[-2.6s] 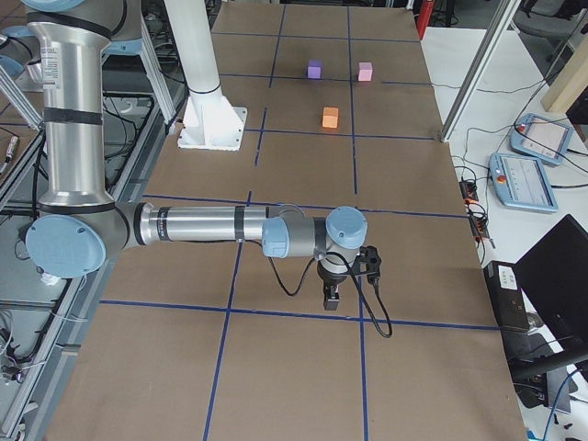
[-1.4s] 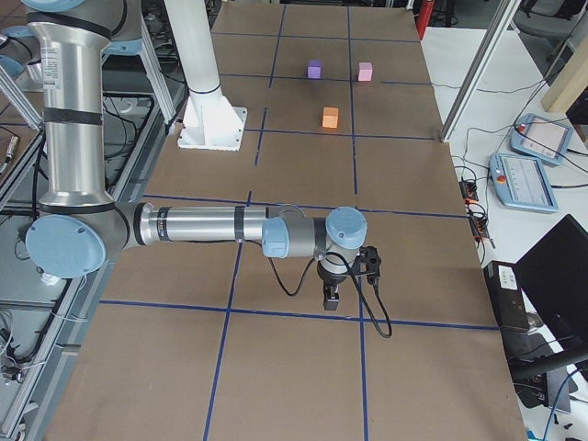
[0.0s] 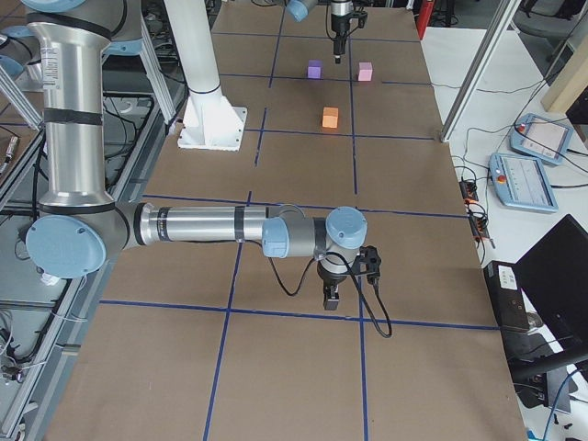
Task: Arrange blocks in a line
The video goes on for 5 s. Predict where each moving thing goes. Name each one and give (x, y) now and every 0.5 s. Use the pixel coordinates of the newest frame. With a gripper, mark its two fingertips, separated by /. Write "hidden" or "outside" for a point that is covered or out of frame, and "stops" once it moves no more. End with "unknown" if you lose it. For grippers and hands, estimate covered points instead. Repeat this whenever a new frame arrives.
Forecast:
orange block: (330, 118) (330, 118) (330, 118) (330, 118) (330, 118) (330, 118) (330, 117) (331, 116) (333, 108) (336, 90) (338, 72)
right gripper: (337, 63)/(337, 57) (333, 89)/(333, 82) (329, 107)/(329, 100) (328, 113)/(328, 106) (328, 117)/(329, 110) (330, 119)/(330, 113) (331, 120)/(331, 113) (331, 118)/(332, 112) (333, 110)/(334, 104) (337, 92)/(337, 86) (340, 74)/(340, 69)

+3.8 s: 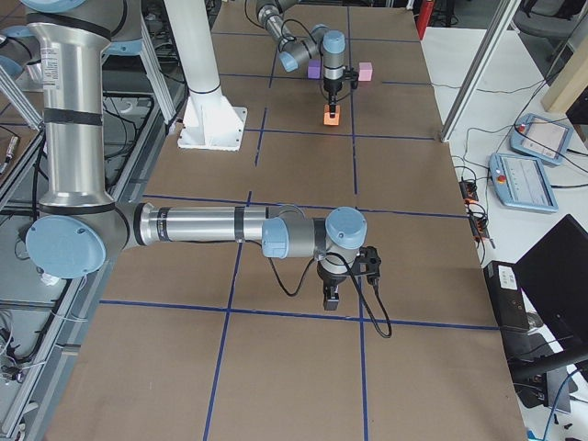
orange block: (332, 115) (334, 97) (337, 80) (340, 63) (338, 65) (338, 67) stops
right gripper: (332, 118)/(333, 111) (335, 100)/(336, 94) (338, 82)/(339, 76) (342, 64)/(342, 59) (339, 67)/(339, 61) (340, 68)/(340, 63) (340, 70)/(340, 64) (341, 68)/(341, 61) (344, 57)/(344, 51) outside outside

